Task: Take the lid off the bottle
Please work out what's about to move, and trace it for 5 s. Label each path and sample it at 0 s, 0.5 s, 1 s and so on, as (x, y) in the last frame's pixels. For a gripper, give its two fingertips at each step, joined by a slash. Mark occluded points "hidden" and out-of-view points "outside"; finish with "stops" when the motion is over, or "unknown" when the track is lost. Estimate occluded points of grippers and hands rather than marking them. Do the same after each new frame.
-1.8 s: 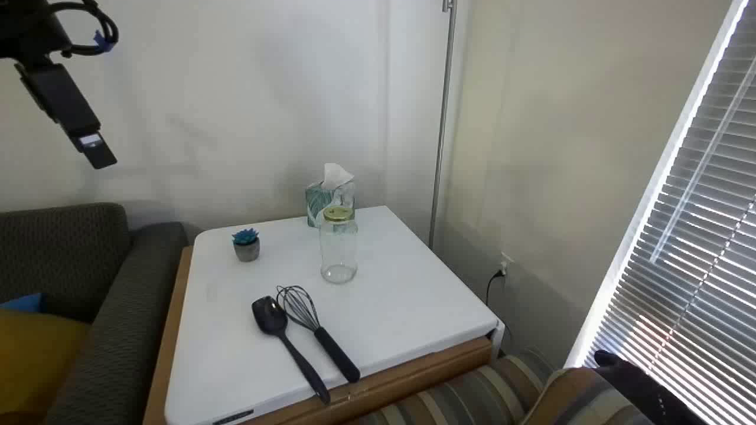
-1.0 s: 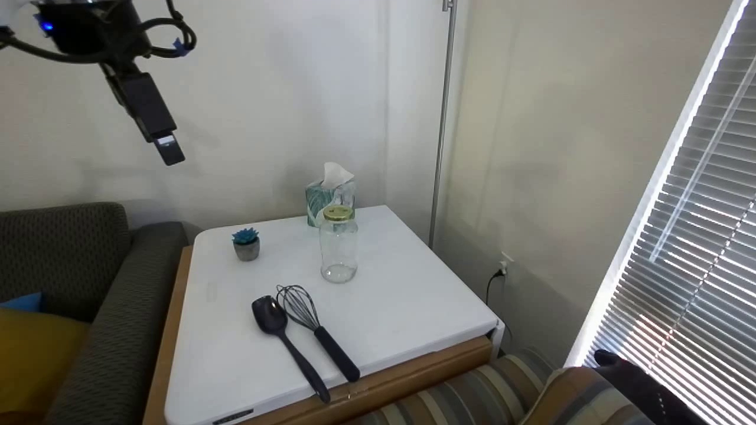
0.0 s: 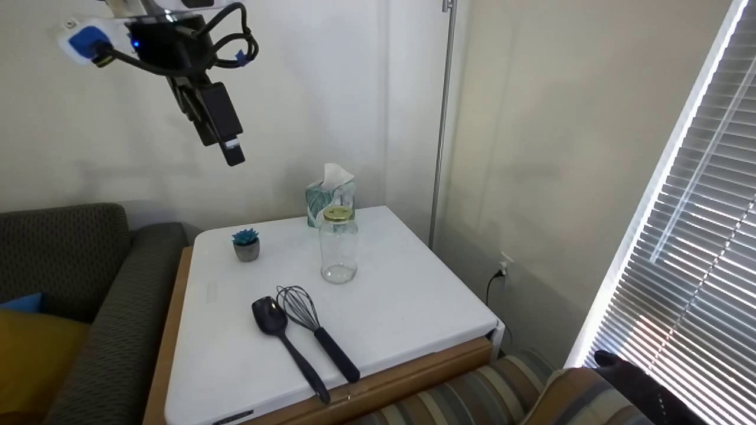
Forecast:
gripper: (238, 159)/(213, 142) (306, 155)/(269, 141) (340, 160)/(299, 151) (348, 162)/(308, 156) (353, 172)/(312, 171) (360, 186)/(319, 187) (363, 195)/(324, 197) (354, 204)/(315, 205) (350, 211)/(311, 211) stops

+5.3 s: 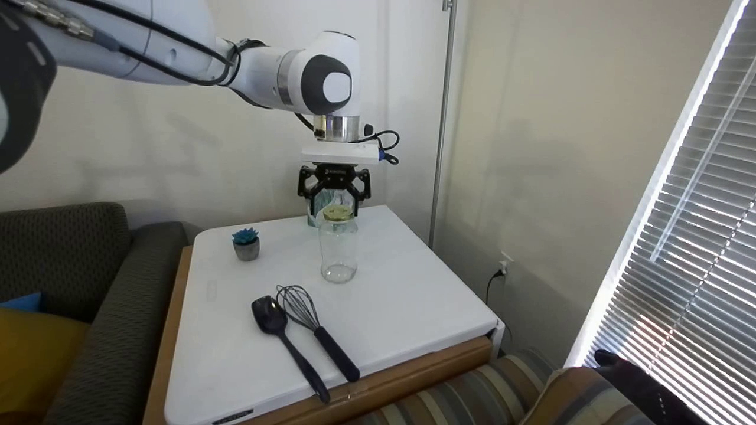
gold jar lid: (338, 214) (336, 212) (334, 211) (328, 201) (321, 190) (310, 182) (288, 189) (279, 203) (277, 207) (277, 211) (287, 215)
gripper: (354, 215)/(315, 215) (354, 217)/(316, 217) (351, 216)/(321, 216) (351, 208)/(322, 209) (349, 195)/(320, 197) (325, 184)/(296, 186) (304, 191)/(275, 193) (294, 208)/(266, 206) (289, 217)/(261, 214) (290, 215)/(264, 213) (295, 221)/(272, 218)

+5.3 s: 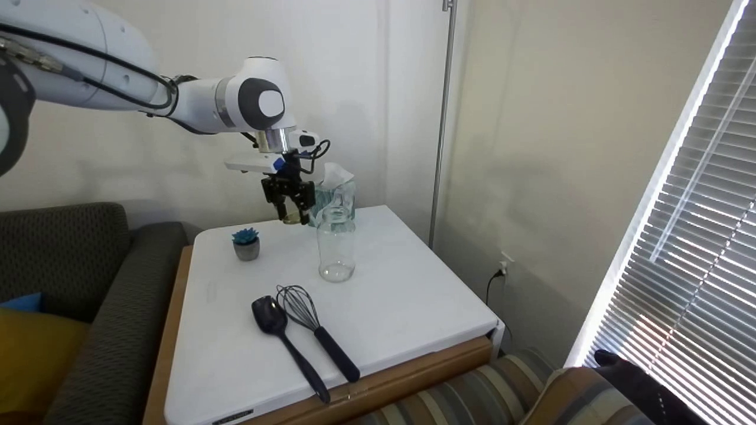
gold jar lid: (293, 218) (282, 236) (270, 254) (285, 268) stops
gripper: (305, 222)/(285, 219) (294, 236)/(275, 232) (281, 259)/(265, 252) (290, 274)/(278, 264) (288, 276)/(278, 265) (280, 282)/(269, 266) (273, 287)/(262, 268) (274, 288)/(263, 269) (286, 265)/(274, 248) (280, 231)/(265, 215) (281, 200)/(263, 186)

